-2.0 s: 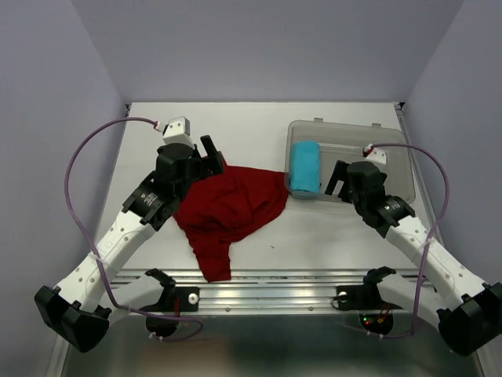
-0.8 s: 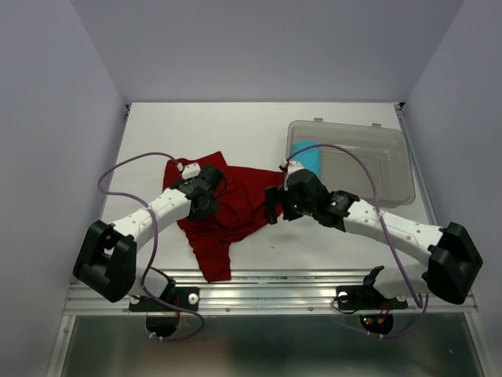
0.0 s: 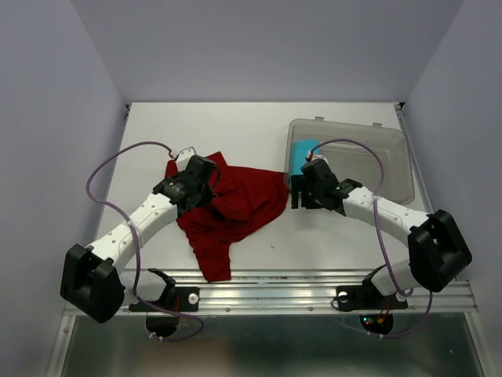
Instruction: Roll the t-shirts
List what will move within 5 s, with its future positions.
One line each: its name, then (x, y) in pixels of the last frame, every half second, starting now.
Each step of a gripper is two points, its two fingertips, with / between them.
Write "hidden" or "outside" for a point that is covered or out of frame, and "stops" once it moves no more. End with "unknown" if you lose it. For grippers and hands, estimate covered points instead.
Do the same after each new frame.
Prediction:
red t-shirt: (222, 204) (222, 204) (222, 204) (222, 204) (223, 205) (223, 203) (223, 200) (222, 163) (198, 163) (256, 165) (228, 149)
clear plastic bin: (350, 160) (357, 148) (355, 133) (356, 125) stops
rolled blue t-shirt: (305, 165) (314, 156) (314, 138) (316, 128) (316, 126) (317, 126) (317, 126) (317, 126) (317, 126) hidden hidden
robot's left gripper: (206, 196)/(206, 196) (206, 195)/(206, 195) (205, 194)/(205, 194) (203, 195)/(203, 195) (195, 195)/(199, 193) (193, 213)/(213, 204) (204, 189)/(204, 189) (156, 127)/(156, 127) (130, 120)/(130, 120) (156, 119)/(156, 119) (165, 121)/(165, 121)
robot's right gripper: (294, 201)/(315, 200) (329, 188)/(351, 192) (333, 171)/(354, 175) (345, 157)/(366, 163) (322, 161)/(345, 165) (269, 201)/(291, 199) (276, 191)/(276, 191) (290, 121)/(290, 121) (324, 103)/(324, 103) (377, 89)/(377, 89) (320, 112)/(320, 112)

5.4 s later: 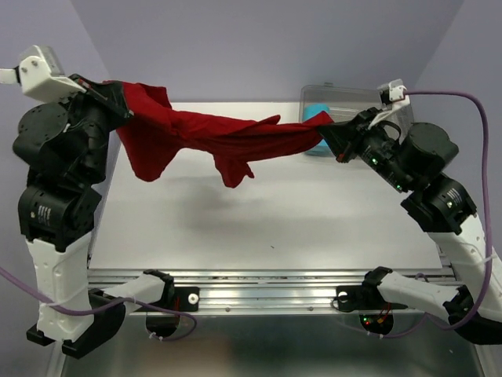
red t-shirt: (206, 136) (217, 155) (228, 173) (237, 188) (237, 188) (244, 177) (242, 178) (243, 178) (245, 177) (250, 173) (243, 170)
robot's left gripper: (117, 81)/(117, 81) (145, 75)/(145, 75) (206, 125)/(226, 123) (188, 182)/(207, 178) (202, 212)/(216, 206) (208, 186)/(222, 181) (179, 187)/(195, 179) (180, 235)/(199, 219) (197, 225)/(208, 216) (199, 203)/(199, 203) (194, 191)/(194, 191)
robot's right gripper: (321, 122)/(321, 122) (304, 170)/(304, 170) (302, 200)/(319, 198) (299, 205)/(317, 203) (298, 192)/(314, 193) (301, 195)/(316, 197) (307, 189)/(326, 193) (305, 192)/(327, 195) (304, 191)/(326, 195) (309, 202)/(331, 210) (312, 205)/(325, 215)

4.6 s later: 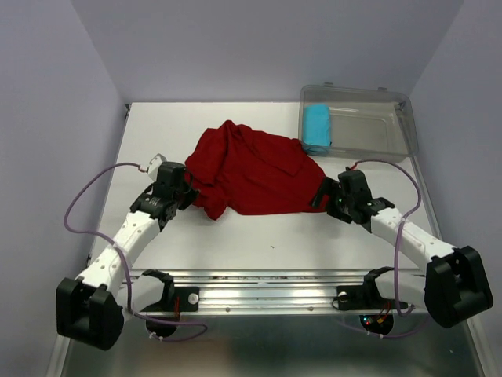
red t-shirt: (251, 173) (241, 169) (230, 165) (220, 161) (198, 165) (177, 168) (211, 188) (226, 200) (224, 197) (220, 189) (219, 187)
robot's left gripper: (196, 193)/(196, 193) (194, 191)/(194, 191) (192, 192)/(192, 192) (154, 124)/(154, 124) (63, 87)/(63, 87) outside (54, 101)/(54, 101) (150, 131)/(150, 131) (143, 125)/(143, 125) (140, 117)/(140, 117) (141, 117)/(141, 117)
robot's right gripper: (311, 203)/(332, 213) (312, 202)/(324, 212) (318, 202)/(318, 202) (320, 138)/(320, 138) (334, 89)/(334, 89) (379, 81)/(379, 81) (355, 77)/(355, 77) (288, 122)/(288, 122) (269, 104)/(269, 104) stops

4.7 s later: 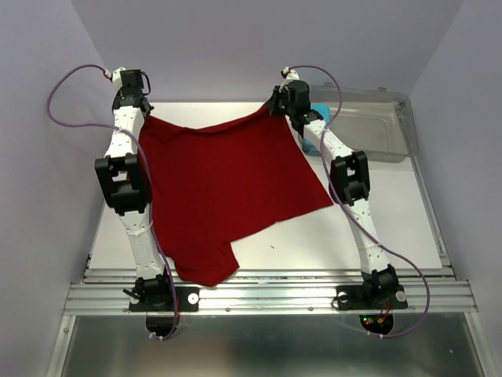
red t-shirt: (218, 185) (219, 188) (220, 192) (221, 195) (219, 198) (219, 200) (219, 200) (219, 201) (217, 200) (213, 196) (211, 192)
robot's left gripper: (140, 115)/(140, 115) (145, 129)/(145, 129) (146, 141)/(146, 141) (153, 156)/(153, 156) (152, 164)/(152, 164) (154, 173)/(154, 173) (155, 185)/(164, 179) (154, 172)/(161, 167) (163, 184)/(169, 180) (160, 166)/(166, 163) (167, 163)/(173, 161)
robot's right gripper: (265, 104)/(265, 104) (267, 107)/(267, 107) (269, 113)/(269, 113) (273, 113)/(273, 113) (280, 124)/(280, 124) (285, 139)/(285, 139) (285, 146)/(295, 147) (270, 139)/(280, 139) (258, 150)/(267, 150) (256, 137)/(266, 135) (254, 137)/(266, 135)

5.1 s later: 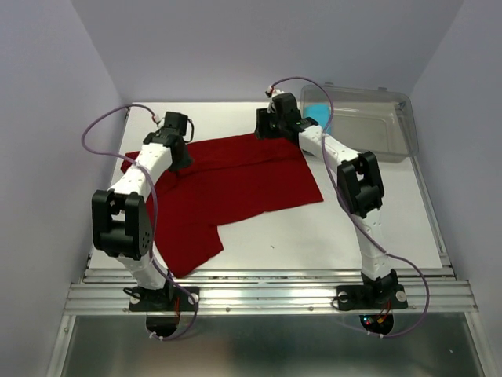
robot's left gripper: (178, 169)/(183, 167) (181, 181)/(186, 179) (170, 182)/(176, 179) (173, 175)/(174, 175) (171, 171)/(171, 171) (169, 175)/(173, 173) (171, 179)/(173, 178) (172, 175)/(172, 175) (186, 183)/(186, 183) (193, 180)/(193, 180) (180, 180)/(189, 176)
robot's right gripper: (254, 134)/(266, 133) (256, 139)/(268, 138) (255, 139)/(268, 138) (255, 140)/(267, 138) (255, 141)/(267, 139) (255, 143)/(267, 141) (255, 143)/(268, 141) stops

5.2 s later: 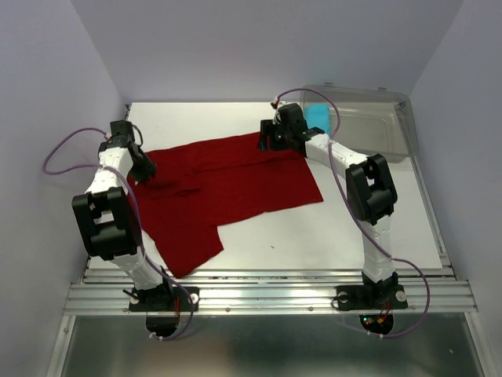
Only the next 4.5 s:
red t-shirt: (213, 193) (213, 193) (213, 193) (213, 193) (213, 193) (213, 193) (213, 193) (213, 193) (213, 192) (213, 181)
robot's left gripper: (152, 179)/(154, 177) (148, 196)/(154, 192) (152, 193)/(152, 193) (155, 193)/(158, 191) (156, 191)/(156, 191) (154, 190)/(154, 190) (160, 206)/(160, 206) (150, 172)/(154, 170) (161, 182)/(164, 180) (163, 172)/(166, 171)

